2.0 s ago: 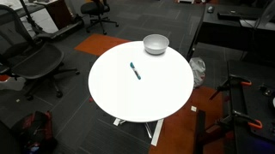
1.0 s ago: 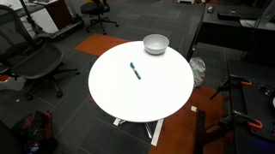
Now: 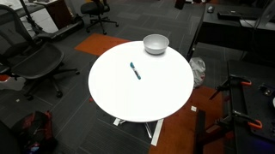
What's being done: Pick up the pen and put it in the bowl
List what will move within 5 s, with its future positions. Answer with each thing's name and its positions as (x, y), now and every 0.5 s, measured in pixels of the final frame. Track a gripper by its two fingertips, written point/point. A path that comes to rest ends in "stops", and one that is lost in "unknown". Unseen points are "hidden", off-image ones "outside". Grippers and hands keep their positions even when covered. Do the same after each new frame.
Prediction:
gripper: (194, 2)/(178, 8) (180, 15)/(161, 20) (171, 29)/(152, 34) (162, 35)/(144, 39) (159, 42)/(141, 47) (154, 48)/(138, 53) (151, 54)/(135, 60) (147, 58)/(132, 63) (143, 56)/(129, 61) (143, 59)/(129, 64) (143, 62)/(129, 67)

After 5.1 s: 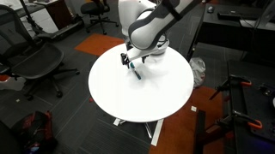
teal marker pen: (135, 71) (135, 71) (135, 71) (137, 70) (135, 67) (134, 50) (143, 31) (154, 24) (156, 29) (159, 34) (156, 41)
gripper: (143, 62)/(129, 67) (142, 64)/(129, 69) (141, 67)/(132, 71) (138, 69)/(135, 70) (135, 67)/(133, 68) (133, 49)/(130, 50) (145, 27)/(142, 29) (155, 23)/(152, 24) (160, 28)/(157, 28) (161, 32)/(158, 33) (162, 37)/(157, 38)

